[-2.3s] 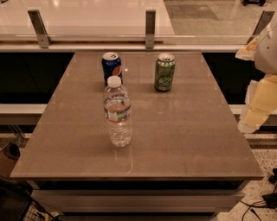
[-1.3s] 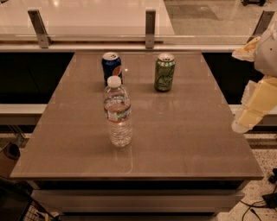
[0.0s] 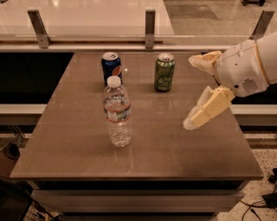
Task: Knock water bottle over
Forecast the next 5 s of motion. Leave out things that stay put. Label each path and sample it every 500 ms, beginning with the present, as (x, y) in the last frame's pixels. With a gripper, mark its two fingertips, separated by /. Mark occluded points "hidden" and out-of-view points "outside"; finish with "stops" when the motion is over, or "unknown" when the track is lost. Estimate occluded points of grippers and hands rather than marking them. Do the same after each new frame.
white gripper with yellow fingers: (187, 126)/(190, 60) (171, 125)/(175, 62) (155, 126)/(161, 61) (144, 126)/(151, 59) (143, 123)/(151, 58) (145, 122)/(153, 61) (143, 126)/(153, 67) (139, 132)/(149, 73) (130, 137)/(142, 78) (122, 137)/(134, 84) (116, 122)/(125, 94)

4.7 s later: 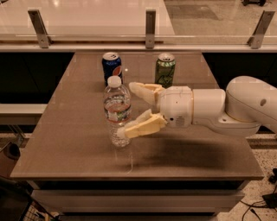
clear plastic water bottle: (118, 112) (117, 111) (116, 111) (114, 112) (115, 111) (123, 107) (132, 103) (137, 104) (142, 105) (142, 109) (141, 115)
white gripper with yellow fingers: (120, 133)/(131, 86) (116, 121)/(124, 95) (115, 119)/(122, 96) (114, 118)/(121, 96) (115, 118)/(122, 96) (122, 113)/(130, 92) (131, 108)/(137, 89) (133, 108)/(139, 90) (136, 108)/(141, 92) (134, 112)/(139, 95) (131, 117)/(135, 101)

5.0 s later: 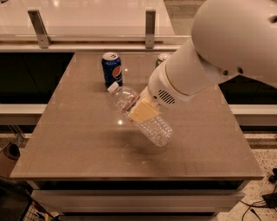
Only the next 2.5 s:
clear plastic water bottle: (141, 115) (138, 122) (132, 129) (128, 128) stops
white gripper with yellow fingers: (131, 117)/(135, 101) (127, 125)/(131, 108) (120, 134)/(124, 117) (117, 134)/(121, 117) stops

